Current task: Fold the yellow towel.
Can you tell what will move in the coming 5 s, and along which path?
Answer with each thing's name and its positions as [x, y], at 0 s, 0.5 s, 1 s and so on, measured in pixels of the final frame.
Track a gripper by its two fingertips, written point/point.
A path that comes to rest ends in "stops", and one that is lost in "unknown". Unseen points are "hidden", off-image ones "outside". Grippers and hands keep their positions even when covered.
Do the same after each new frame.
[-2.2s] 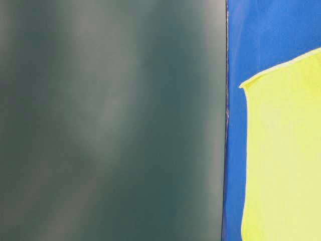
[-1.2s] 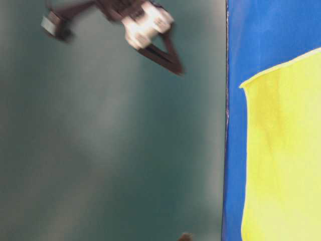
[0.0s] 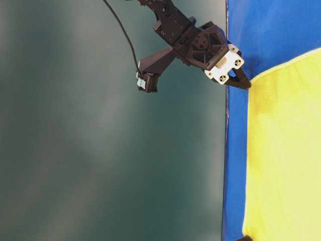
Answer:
yellow towel: [285, 152] [283, 152] [280, 152] [285, 151] [294, 148] [300, 145] [300, 144] [300, 144] [301, 144] [290, 143] [271, 142]
right gripper: [248, 89]/[250, 86] [243, 86]/[245, 84] [238, 84]/[240, 81] [251, 75]/[254, 72] [276, 61]/[279, 57] [280, 59]/[284, 55] [253, 74]/[258, 70] [263, 83]/[267, 79] [281, 84]/[285, 81] [261, 81]/[263, 78] [220, 76]/[222, 73]

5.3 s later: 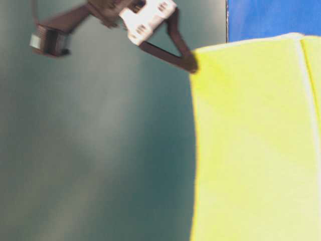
yellow towel: [259, 141] [241, 133] [224, 125] [220, 96] [238, 36] [255, 16] [277, 45] [281, 62] [281, 69] [282, 78] [283, 88]
left gripper: outside outside outside [163, 113]/[157, 110] [177, 18]/[172, 17] [219, 0]/[214, 0] [281, 53]/[275, 51] [310, 85]/[304, 81] [320, 102]/[303, 98] [260, 151]/[242, 141] [168, 218]/[162, 203]
right gripper: [194, 72]/[197, 70] [178, 80]/[181, 77] [162, 87]/[165, 85] [153, 83]/[156, 81] [155, 61]/[157, 59] [174, 41]/[176, 39] [203, 86]/[206, 83] [212, 106]/[215, 103] [215, 109]/[218, 106] [196, 84]/[200, 81] [168, 49]/[173, 46]

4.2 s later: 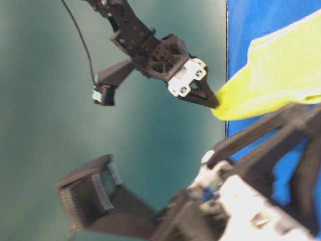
yellow towel: [281, 70] [283, 84] [283, 88] [283, 88] [283, 88] [283, 88] [284, 87] [284, 86] [279, 85] [275, 83] [287, 75]
left gripper: [320, 108]/[296, 104] [209, 186]/[197, 173] [164, 228]/[158, 219] [158, 240]/[153, 237] [169, 191]/[164, 189] [213, 142]/[209, 140] [239, 128]/[236, 126] [247, 126]/[245, 124] [239, 127]/[236, 124] [233, 130]/[230, 127] [282, 133]/[278, 130]
right gripper: [215, 108]/[219, 105] [180, 64]/[184, 61] outside outside [181, 25]/[184, 23] [216, 47]/[220, 44] [241, 59]/[244, 56] [248, 58]/[250, 55] [237, 57]/[240, 54] [226, 52]/[229, 49] [258, 35]/[261, 32]

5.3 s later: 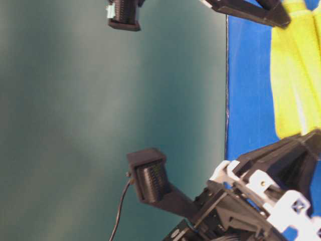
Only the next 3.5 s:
yellow towel: [298, 69] [298, 70] [298, 72] [298, 75] stops
left gripper: [320, 132]/[316, 130] [320, 142]/[314, 134] outside outside outside outside outside outside
right gripper: [285, 27]/[289, 24] [288, 26]/[302, 22] outside outside outside outside outside outside

